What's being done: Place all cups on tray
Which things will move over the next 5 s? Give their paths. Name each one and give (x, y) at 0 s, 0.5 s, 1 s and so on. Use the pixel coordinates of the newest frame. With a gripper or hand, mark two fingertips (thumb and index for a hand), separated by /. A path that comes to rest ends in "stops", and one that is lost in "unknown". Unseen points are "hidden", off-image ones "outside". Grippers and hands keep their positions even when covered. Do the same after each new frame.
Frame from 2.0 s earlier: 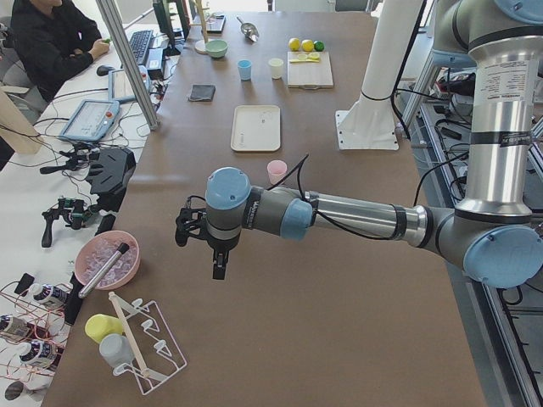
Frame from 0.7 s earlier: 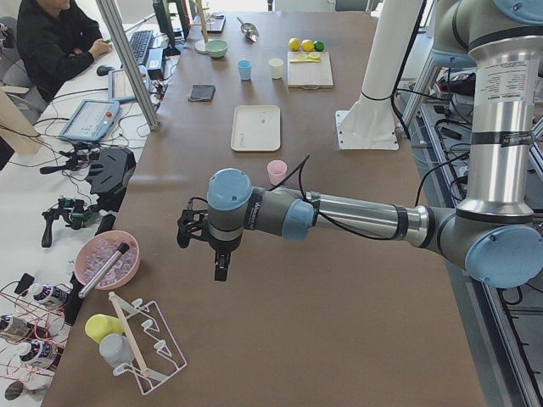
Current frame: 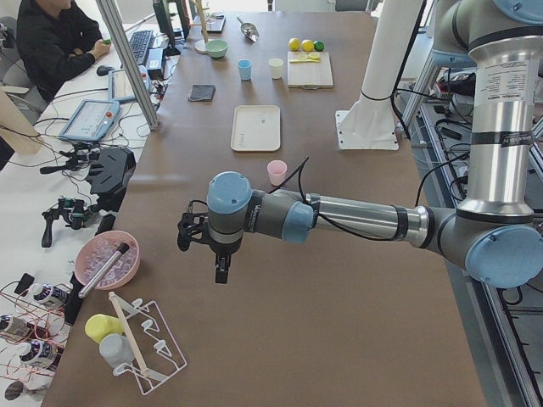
robot's left gripper: (221, 278)/(225, 247) (220, 275)/(224, 245) (218, 272)/(222, 242) (213, 270)/(220, 241) (210, 266)/(218, 238) (218, 240)/(223, 214) (232, 217)/(235, 194) (234, 213)/(237, 190) stops
robot's right gripper: (271, 11)/(272, 4) (271, 11)/(272, 4) (271, 11)/(272, 4) (270, 10)/(271, 4) (269, 11)/(269, 4) (262, 25)/(263, 18) (261, 43)/(262, 36) (269, 60)/(270, 53) (276, 64)/(277, 56) (280, 67)/(280, 60) (280, 66)/(280, 66)

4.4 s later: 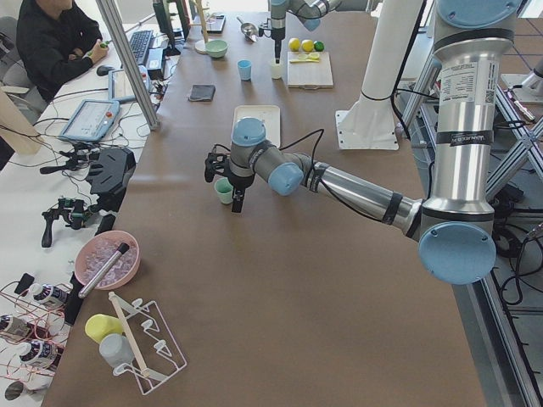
cream cup: (276, 68) (273, 68) (270, 68) (267, 70) (264, 77) (262, 89) (265, 96) (267, 104) stops
robot's left gripper: (236, 211)/(239, 188) (236, 210)/(239, 187) (235, 208)/(238, 185) (243, 198)/(244, 177) (257, 185)/(257, 166) (263, 178)/(262, 160) (266, 176)/(265, 158) (266, 177)/(265, 158) (268, 177)/(267, 159) (271, 181)/(270, 163) (275, 183)/(274, 168)
robot's right gripper: (279, 66)/(279, 58) (280, 67)/(280, 65) (277, 65)/(277, 65) (269, 67)/(269, 66) (265, 75)/(266, 74) (265, 85)/(265, 85) (270, 93)/(270, 93) (269, 99)/(270, 99) (269, 102)/(270, 100) (264, 101)/(267, 92) (259, 93)/(263, 85)

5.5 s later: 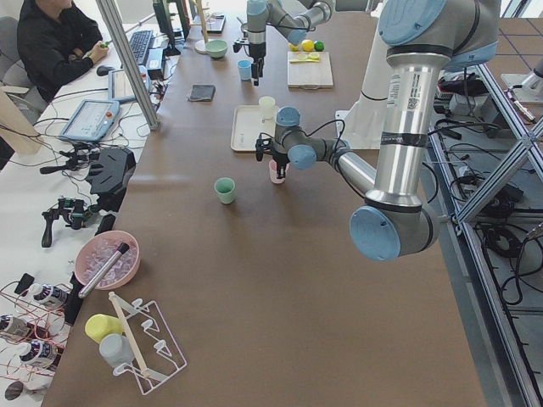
pink cup: (277, 172) (275, 163) (272, 154) (270, 144) (267, 134) stops
robot's left gripper: (279, 180)/(279, 175) (276, 169)/(276, 168) (268, 140)/(268, 139) (266, 134)/(266, 134) (266, 137)/(266, 137) (269, 138)/(269, 138) (270, 139)/(270, 137) (271, 142)/(269, 130) (271, 140)/(269, 126) (269, 138)/(268, 123) (259, 140)/(258, 124)
robot's right gripper: (257, 87)/(260, 79) (254, 79)/(259, 71) (249, 71)/(254, 63) (242, 54)/(245, 45) (240, 47)/(241, 37) (243, 50)/(243, 40) (243, 57)/(243, 48) (246, 65)/(246, 56) (248, 69)/(248, 62) (246, 66)/(246, 65) (244, 59)/(244, 58)

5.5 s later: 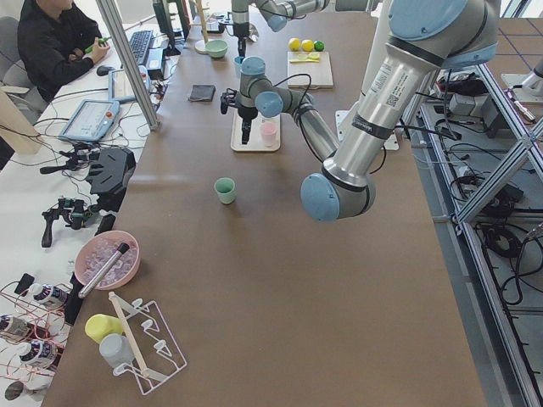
green cup: (225, 191) (225, 191) (225, 191) (225, 191) (225, 191) (225, 191) (224, 187) (222, 180) (220, 173) (230, 154) (242, 133)
blue cup: (241, 67) (243, 83) (244, 99) (245, 107) (244, 108) (244, 108) (244, 108) (244, 108) (244, 108) hidden hidden
robot's left gripper: (238, 148)/(240, 133) (221, 168)/(226, 153) (218, 178)/(223, 162) (208, 186)/(214, 170) (205, 199)/(212, 182) (209, 206)/(216, 189) (217, 204)/(223, 187) (224, 198)/(226, 193) (219, 184)/(219, 184) (222, 151)/(222, 150) (242, 137)/(242, 136)
robot's right gripper: (244, 69)/(244, 69) (241, 90)/(241, 90) (245, 100)/(245, 100) (247, 103)/(247, 102) (245, 103)/(247, 98) (238, 95)/(243, 86) (234, 85)/(239, 77) (232, 77)/(237, 69) (230, 71)/(235, 64) (231, 64)/(236, 56) (233, 52)/(236, 44)

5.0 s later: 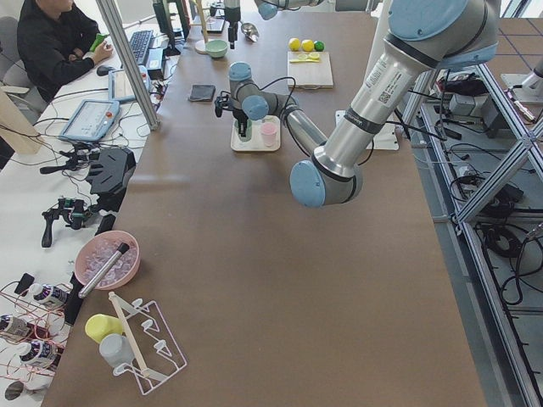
hand on the left: (78, 49)/(83, 54) (78, 49)/(83, 54) (78, 49)/(83, 54) (78, 49)/(83, 54) (78, 49)/(83, 54) (78, 48)/(83, 53) (79, 38)/(84, 43) (80, 30)/(84, 35) outside outside outside
hand on the right: (104, 42)/(112, 47) (103, 41)/(111, 47) (102, 41)/(110, 47) (102, 41)/(110, 47) (102, 41)/(110, 47) (102, 40)/(110, 46) (103, 33)/(110, 38) (103, 28)/(109, 31) stops
robot's left gripper: (243, 137)/(243, 136) (248, 138)/(248, 138) (244, 138)/(244, 137) (243, 140)/(244, 129) (234, 133)/(235, 117) (208, 156)/(210, 137) (186, 212)/(190, 191) (206, 270)/(209, 242) (224, 287)/(226, 257) (227, 291)/(228, 261) (227, 292)/(228, 261)
robot's right gripper: (233, 51)/(236, 43) (238, 45)/(240, 37) (239, 45)/(241, 37) (240, 44)/(242, 36) (246, 39)/(247, 31) (253, 34)/(254, 26) (260, 23)/(260, 15) (268, 15)/(268, 7) stops

